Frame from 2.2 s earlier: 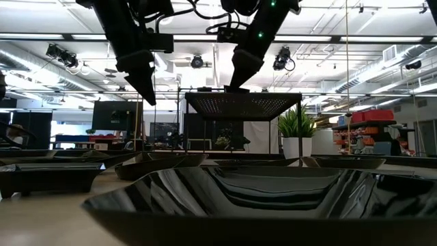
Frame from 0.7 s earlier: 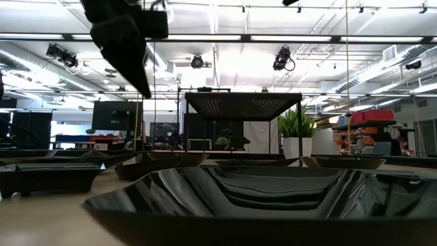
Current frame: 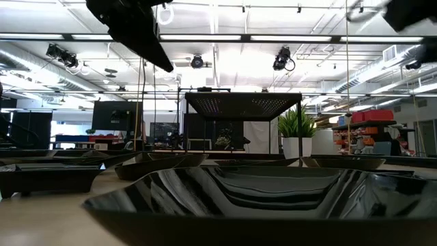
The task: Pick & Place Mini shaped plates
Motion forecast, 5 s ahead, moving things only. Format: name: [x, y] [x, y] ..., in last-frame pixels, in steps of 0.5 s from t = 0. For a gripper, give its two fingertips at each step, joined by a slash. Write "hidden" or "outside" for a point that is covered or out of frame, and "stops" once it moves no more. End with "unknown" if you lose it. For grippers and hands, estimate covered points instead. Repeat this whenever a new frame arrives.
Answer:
robot's left gripper: [174, 69]/[173, 69] [178, 66]/[178, 66] [181, 63]/[180, 63] [181, 63]/[180, 63] [181, 63]/[181, 63] [181, 63]/[181, 63] [181, 63]/[181, 62] [183, 62]/[182, 62] [186, 59]/[186, 59] stops
robot's right gripper: outside outside outside outside outside outside [273, 40]/[273, 40] [256, 91]/[256, 91] [261, 103]/[261, 102] [262, 103]/[259, 101] [260, 79]/[260, 78]

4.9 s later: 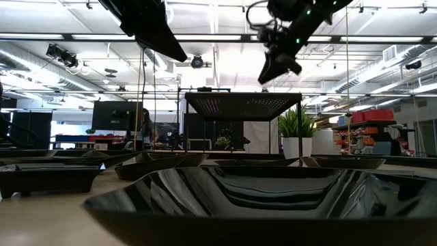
robot's left gripper: [186, 59]/[186, 59] [186, 59]/[186, 59] [181, 56]/[181, 55] [173, 64]/[172, 64] [172, 110]/[163, 109] [163, 161]/[150, 167] [173, 147]/[164, 151] [183, 148]/[172, 154] [185, 143]/[175, 150] [163, 149]/[144, 154] [49, 137]/[16, 138]
robot's right gripper: [260, 82]/[259, 80] [265, 92]/[265, 92] [272, 46]/[272, 46] [291, 34]/[291, 34] [291, 36]/[291, 37] stops

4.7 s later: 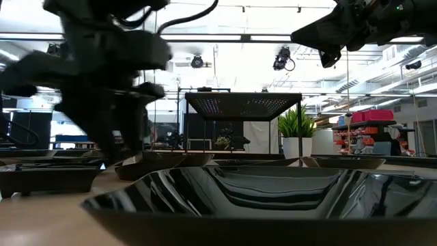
small black square plate: [27, 162] [20, 163] [10, 165] [5, 165] [69, 66] [199, 39] [232, 67] [234, 84] [234, 88] [234, 92] [234, 95]
robot's left gripper: [128, 156]/[106, 160] outside [19, 158]/outside outside [58, 52]/[58, 52] [224, 19]/[224, 19] [233, 68]/[233, 68] [234, 83]/[234, 83] [234, 83]/[234, 84] [236, 86]/[236, 87] [237, 85]/[238, 88]

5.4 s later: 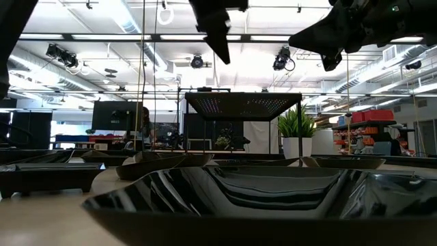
small black angular dish: [343, 163] [343, 163] [343, 163] [343, 163] [343, 163] [343, 163] [343, 163] [343, 163] [343, 163] [343, 163] [338, 152]
robot's left gripper: [226, 61]/[227, 63] [235, 88]/[235, 89] [231, 77]/[231, 77] [208, 92]/[208, 92] [220, 100]/[220, 100] [212, 87]/[212, 87] [181, 86]/[182, 86] [187, 95]/[187, 95] [191, 88]/[191, 87] [197, 84]/[197, 84] [197, 83]/[197, 83]
robot's right gripper: [290, 42]/[289, 42] [289, 41]/[289, 42] [289, 42]/[289, 42] [289, 42]/[289, 42] [289, 41]/[289, 42] [289, 41]/[289, 42] [305, 18]/[304, 19] [317, 13]/[313, 19] [351, 71]/[336, 80] [387, 177]/[361, 168] [366, 161]/[364, 160]

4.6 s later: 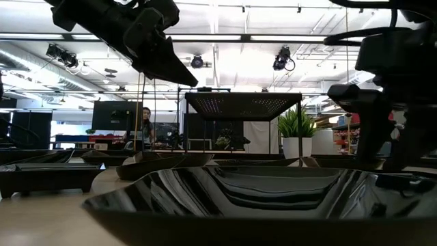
small black angular dish: [343, 163] [337, 149] [284, 74] [242, 14] hidden hidden hidden hidden hidden hidden hidden
robot's right gripper: [381, 177]/[360, 169] [366, 144]/[363, 143] outside [238, 38]/[238, 38] [235, 94]/[235, 93] [237, 96]/[237, 95] [240, 85]/[239, 83] [245, 49]/[245, 50] [294, 45]/[292, 46] [298, 123]/[279, 118] [283, 156]/[265, 140]

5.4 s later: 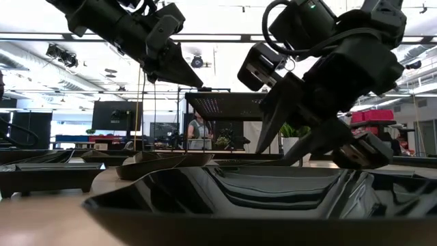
small black teardrop plate: [256, 163] [244, 151] [226, 85] [249, 28] [264, 45] hidden hidden hidden hidden hidden hidden
robot's right gripper: [278, 171]/[261, 155] [275, 173]/[267, 165] [245, 88]/[245, 87] outside [262, 72]/[262, 72] [256, 96]/[256, 96] [256, 97]/[255, 97] [260, 98]/[260, 98] [267, 102]/[267, 102] [267, 105]/[267, 105] [262, 89]/[262, 89]

